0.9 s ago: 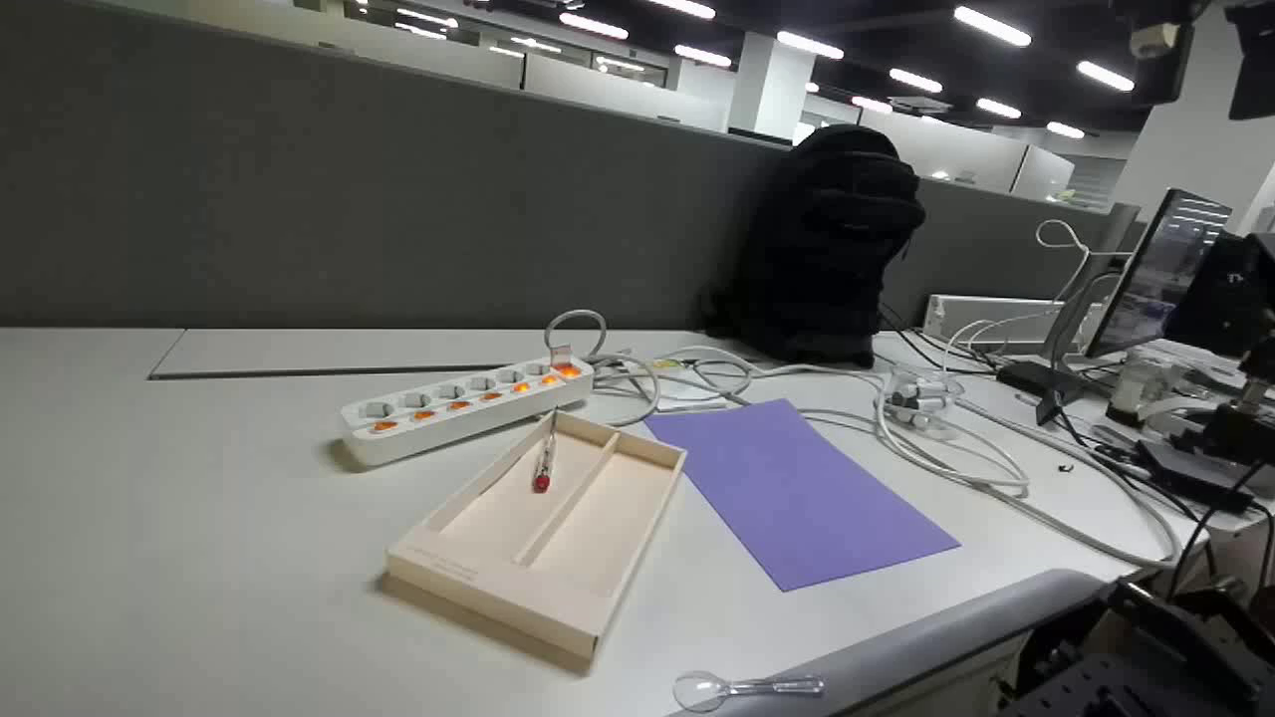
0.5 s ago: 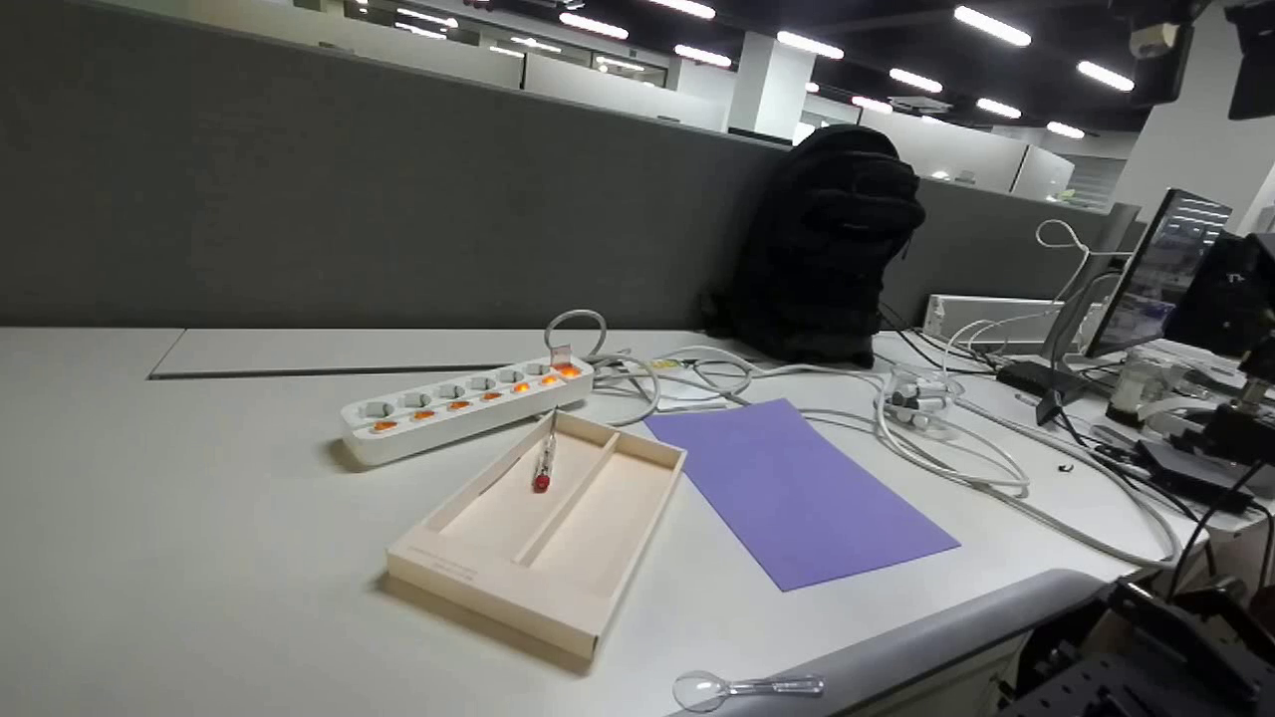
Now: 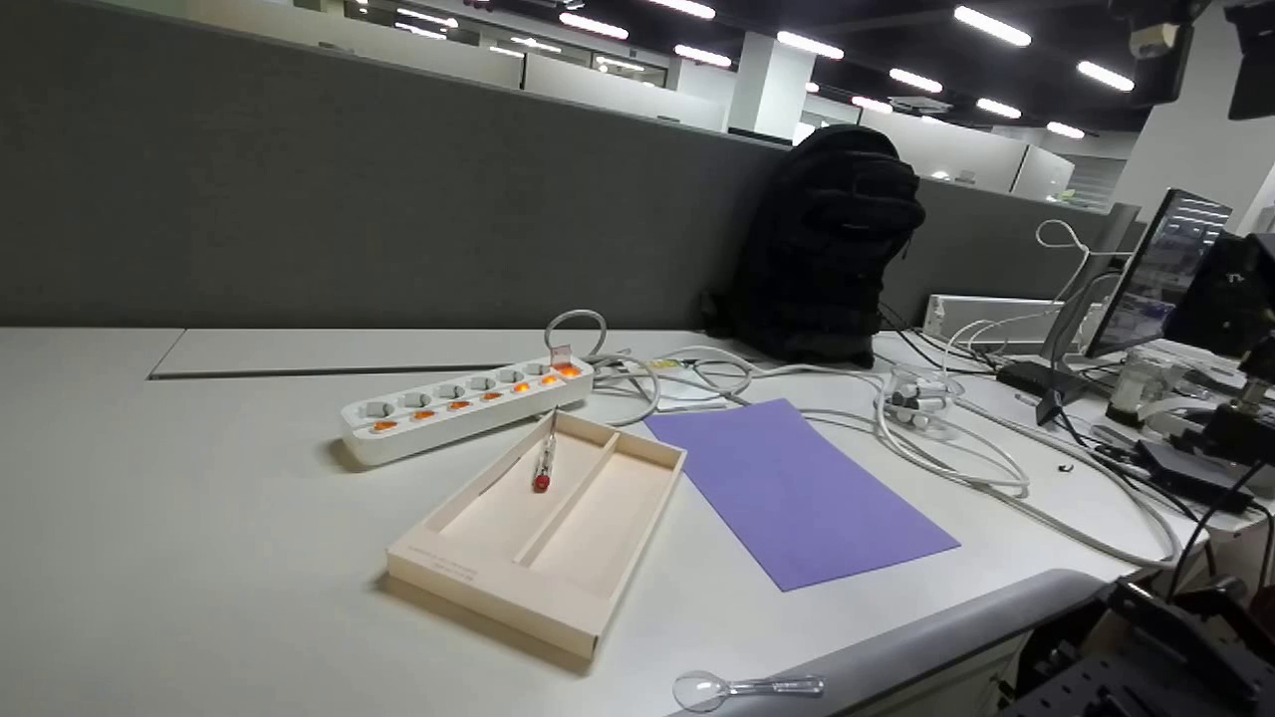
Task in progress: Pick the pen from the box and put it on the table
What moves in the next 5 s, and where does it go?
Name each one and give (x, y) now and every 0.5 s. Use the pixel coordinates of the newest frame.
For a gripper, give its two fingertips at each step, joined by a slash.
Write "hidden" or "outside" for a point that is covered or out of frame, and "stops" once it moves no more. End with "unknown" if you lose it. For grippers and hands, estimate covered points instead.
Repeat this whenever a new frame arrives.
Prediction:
clear pen with red cap: (544, 462) (544, 462) (544, 462) (544, 462) (544, 462) (544, 462) (544, 462) (544, 462) (544, 462) (553, 464) (565, 422)
wooden box with dividers: (544, 530) (544, 530) (544, 530) (544, 530) (544, 530) (544, 530) (544, 530) (544, 530) (544, 530) (552, 525) (614, 515)
gripper: (1243, 112)/(1155, 99) (1110, 163)/(1021, 159) (897, 277)/(823, 284) (737, 362)/(668, 363) (669, 368)/(602, 371) (669, 365)/(603, 371) (640, 376)/(582, 398) (598, 402)/(540, 428) (579, 424)/(528, 447) (558, 442)/(537, 451) (552, 414)/(541, 417)

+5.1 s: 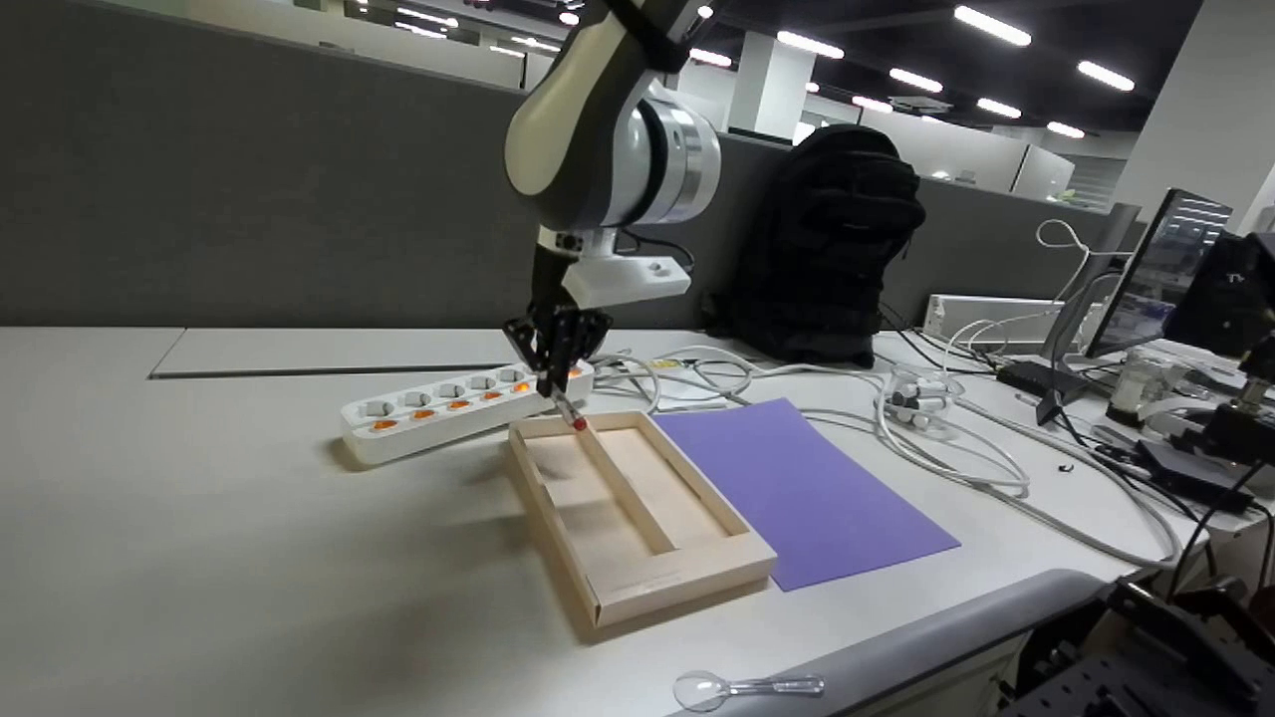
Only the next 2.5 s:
clear pen with red cap: (568, 408) (640, 377) (700, 411) (718, 441) (719, 459) (721, 476)
gripper: (556, 389)/(545, 392) (634, 346)/(623, 347) (706, 398)/(694, 397) (724, 435)/(712, 434) (731, 455)/(720, 452) (742, 465)/(719, 459)

